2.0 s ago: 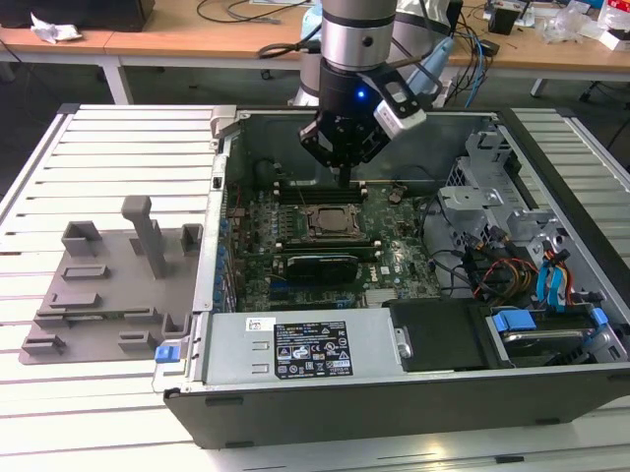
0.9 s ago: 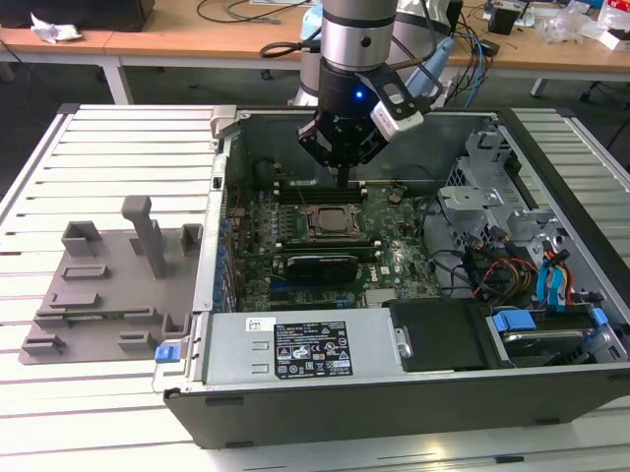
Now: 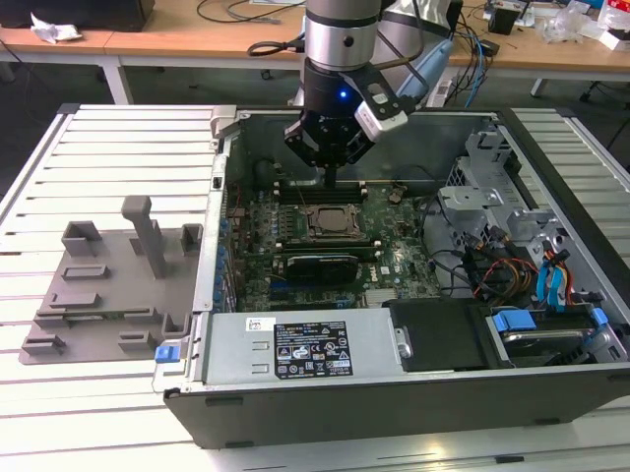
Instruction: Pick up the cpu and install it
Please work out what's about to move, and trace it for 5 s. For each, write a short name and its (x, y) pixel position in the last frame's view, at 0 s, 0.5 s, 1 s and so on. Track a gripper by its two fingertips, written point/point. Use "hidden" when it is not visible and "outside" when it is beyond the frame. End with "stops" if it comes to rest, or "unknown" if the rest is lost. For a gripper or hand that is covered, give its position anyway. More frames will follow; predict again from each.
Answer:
gripper: (329, 188)/(328, 188) (326, 188)/(326, 188) (324, 189)/(324, 189) (323, 189)/(323, 189) (323, 189)/(322, 189) (322, 190)/(321, 190) (322, 191)/(321, 191) (321, 191)/(321, 191) (320, 193)/(320, 193) (313, 194)/(313, 194) (312, 195)/(312, 195)

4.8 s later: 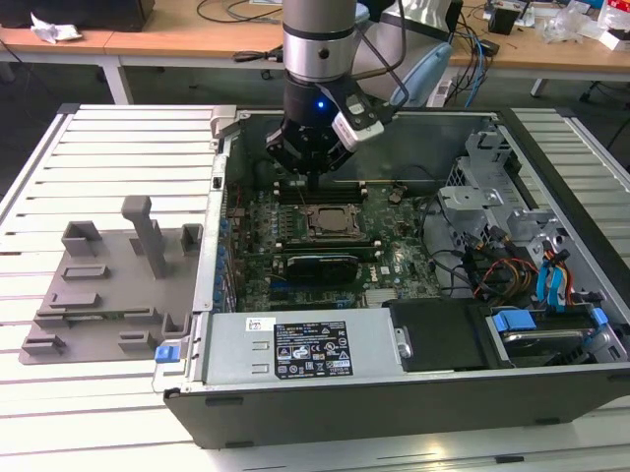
gripper: (312, 195)/(312, 195) (312, 197)/(311, 197) (311, 198)/(311, 198) (310, 199)/(310, 199) (303, 198)/(302, 198) (292, 194)/(291, 194) (286, 190)/(285, 190) (285, 186)/(285, 186) (285, 184)/(285, 184) (287, 183)/(287, 184) (301, 183)/(301, 183)

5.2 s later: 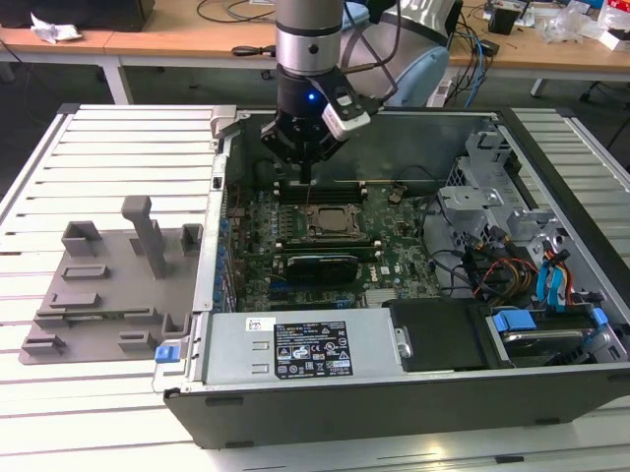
metal CPU socket lever: (309, 194) (322, 196) (327, 197) stops
gripper: (304, 183)/(304, 183) (313, 183)/(313, 183) (320, 183)/(320, 183) (323, 184)/(323, 184) (324, 184)/(323, 184) (324, 185)/(323, 185) (323, 189)/(323, 189) (323, 190)/(323, 190) stops

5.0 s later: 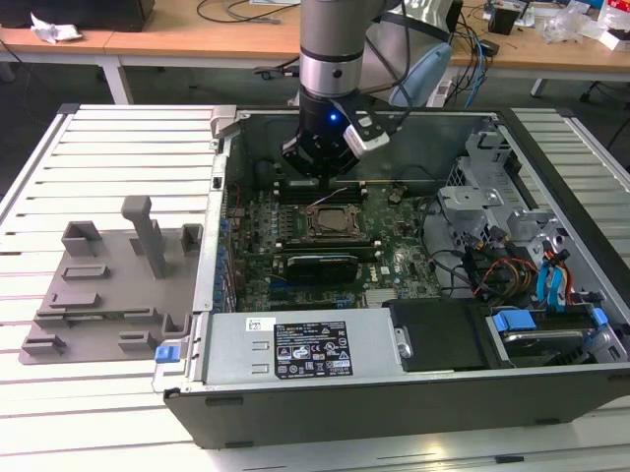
gripper: (323, 195)/(322, 195) (322, 195)/(322, 195) (322, 196)/(322, 196) (323, 198)/(323, 198) (325, 200)/(325, 200) (326, 202)/(325, 202) (327, 203)/(327, 203) (331, 204)/(331, 204) (336, 205)/(335, 205) (340, 206)/(340, 206) (343, 206)/(343, 206)

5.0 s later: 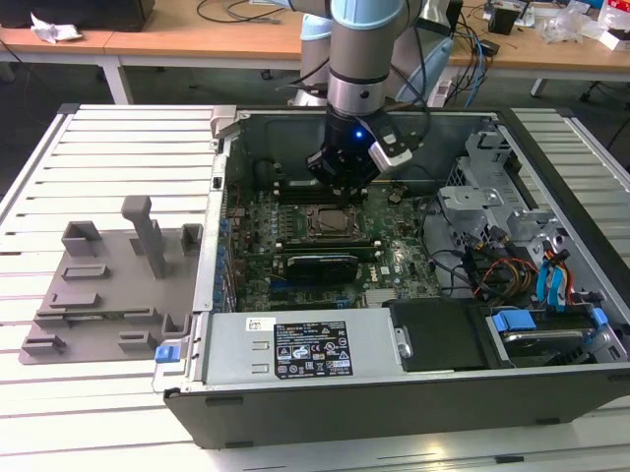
gripper: (343, 206)/(343, 206) (344, 205)/(343, 205) (344, 202)/(344, 202) (346, 211)/(346, 211) (348, 213)/(347, 213) (349, 206)/(348, 206) (350, 201)/(349, 201) (351, 196)/(350, 196) (352, 189)/(351, 189) stops

